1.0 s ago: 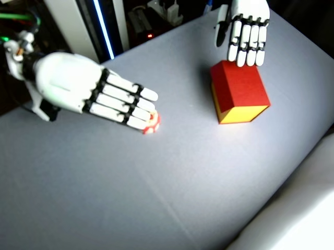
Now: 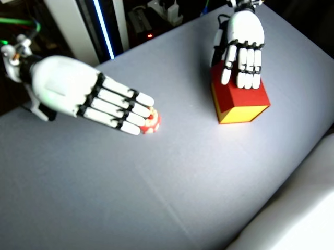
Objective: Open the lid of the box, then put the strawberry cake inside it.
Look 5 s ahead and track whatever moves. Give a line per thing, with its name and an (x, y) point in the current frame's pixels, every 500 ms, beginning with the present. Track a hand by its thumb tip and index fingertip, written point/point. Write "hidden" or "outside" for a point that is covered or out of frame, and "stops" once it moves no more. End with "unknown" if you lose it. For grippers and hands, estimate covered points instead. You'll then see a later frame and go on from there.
red and yellow lidded box: (239, 94) (240, 95) (242, 97) (247, 100) (257, 99) (256, 103) (254, 104) stops
left robot hand: (115, 84)/(152, 103) (114, 85)/(152, 104) (114, 85)/(152, 104) (114, 85)/(151, 105) (114, 86)/(150, 106) (113, 87)/(149, 106) (122, 94)/(152, 110) (132, 104)/(155, 115) (142, 113)/(158, 119) (185, 100)/(199, 101) (227, 87)/(239, 83)
right robot hand: (213, 67)/(224, 83) (220, 64)/(240, 76) (226, 61)/(257, 69) (240, 56)/(285, 59) (276, 45)/(324, 37) (291, 53)/(333, 45) (273, 49)/(306, 48) (247, 39)/(272, 47) (222, 30)/(237, 47) (217, 30)/(231, 48) (212, 31)/(224, 49)

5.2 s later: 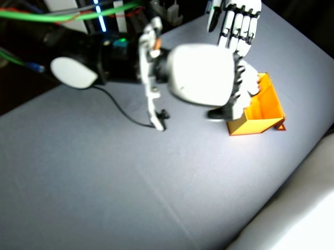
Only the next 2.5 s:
strawberry cake: hidden hidden hidden (270, 95) (244, 102) (245, 104)
left robot hand: (244, 81)/(256, 76) (265, 72)/(278, 64) (272, 74)/(292, 68) (276, 75)/(303, 70) (266, 65)/(297, 60) (249, 55)/(283, 47)
right robot hand: (210, 31)/(221, 49) (208, 26)/(222, 43) (206, 28)/(221, 48) (205, 29)/(220, 52) (206, 26)/(222, 48) (207, 25)/(223, 44)

